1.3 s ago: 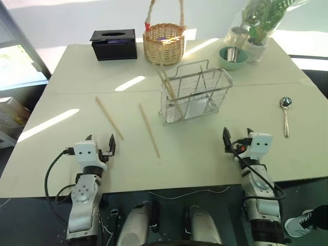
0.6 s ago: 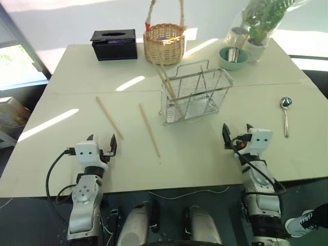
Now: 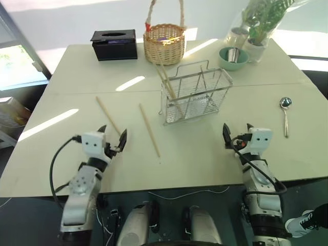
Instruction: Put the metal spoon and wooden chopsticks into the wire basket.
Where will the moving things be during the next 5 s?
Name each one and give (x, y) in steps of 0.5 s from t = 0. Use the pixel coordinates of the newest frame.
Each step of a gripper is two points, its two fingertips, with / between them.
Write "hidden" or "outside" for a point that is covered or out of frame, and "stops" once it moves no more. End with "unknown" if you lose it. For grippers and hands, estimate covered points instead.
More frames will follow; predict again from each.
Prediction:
metal spoon: (286, 115) hidden hidden hidden hidden hidden (283, 115) (283, 115) (265, 83) (247, 51) (227, 38)
left gripper: (106, 125)/(126, 129) (125, 117)/(142, 128) (143, 110)/(157, 126) (156, 105)/(168, 126) (152, 99)/(166, 120) (148, 93)/(163, 113) (145, 88)/(162, 109) (145, 87)/(161, 108) (140, 95)/(157, 114) (136, 103)/(152, 121) (129, 108)/(145, 124)
right gripper: (225, 123)/(248, 123) (240, 119)/(262, 119) (254, 115)/(276, 116) (269, 112)/(290, 112) (271, 113)/(291, 114) (274, 114)/(293, 116) (278, 116)/(291, 117) (282, 118)/(286, 118) (262, 90)/(265, 90) (241, 62)/(245, 62) (224, 45)/(230, 45)

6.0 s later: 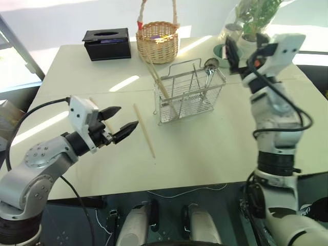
metal spoon: (208, 79) (212, 79) (217, 79) (221, 80) (224, 80) (226, 80) (224, 80) (223, 80) (226, 79) (228, 80) (229, 80)
wooden chopstick: (145, 131) (147, 130) (150, 129) (153, 128) (156, 127) (157, 127) (150, 128) (143, 111) (141, 65) (159, 34) (186, 35)
wooden chopstick: (104, 119) (106, 118) (110, 116) (113, 115) (116, 114) (118, 113) (116, 114) (115, 114) (116, 113) hidden (120, 112)
left gripper: (121, 107)/(139, 121) (124, 111)/(142, 119) (128, 115)/(147, 118) (134, 118)/(153, 118) (140, 120)/(158, 119) (144, 123)/(161, 122) (144, 125)/(153, 125) (142, 105)/(145, 106) (138, 54)/(142, 54) (159, 13)/(163, 14) (189, 8)/(194, 8)
right gripper: (228, 36)/(258, 33) (223, 72)/(246, 61) (212, 118)/(225, 98) (207, 125)/(219, 104) (204, 123)/(217, 102) (203, 121)/(216, 100) (205, 119)/(217, 99) (213, 117)/(225, 97) (225, 115)/(238, 95) (238, 111)/(253, 93) (238, 110)/(255, 94)

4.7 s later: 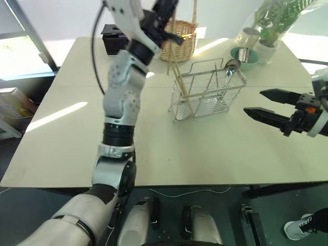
wooden chopstick: (172, 25) (196, 41) (191, 72) (190, 72) (190, 72) (189, 72) (188, 72) (189, 72) (191, 72) (192, 72) (194, 73)
wooden chopstick: hidden (120, 112) (120, 112) hidden hidden hidden hidden hidden (189, 18) (197, 41) (199, 44)
left gripper: (173, 0)/(178, 0) (200, 13)/(206, 13) (196, 34)/(211, 38) (166, 63)/(182, 64) (136, 92)/(152, 90) (112, 115)/(129, 110) (116, 114)/(120, 112) (126, 92)/(130, 91) (197, 0)/(201, 0) (196, 37)/(200, 38) (195, 49)/(199, 50)
right gripper: (243, 109)/(259, 92) (234, 111)/(252, 95) (236, 107)/(255, 91) (224, 111)/(240, 95) (212, 115)/(226, 98) (202, 118)/(214, 100) (207, 116)/(219, 98) (215, 114)/(228, 96) (231, 108)/(248, 92) (232, 106)/(251, 91) (232, 105)/(251, 90)

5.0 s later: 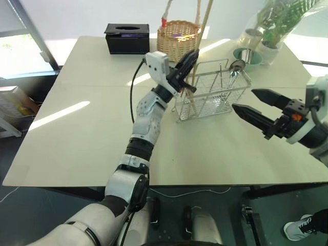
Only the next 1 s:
left gripper: (195, 49)/(199, 50) (191, 50)/(195, 51) (196, 26)/(199, 27)

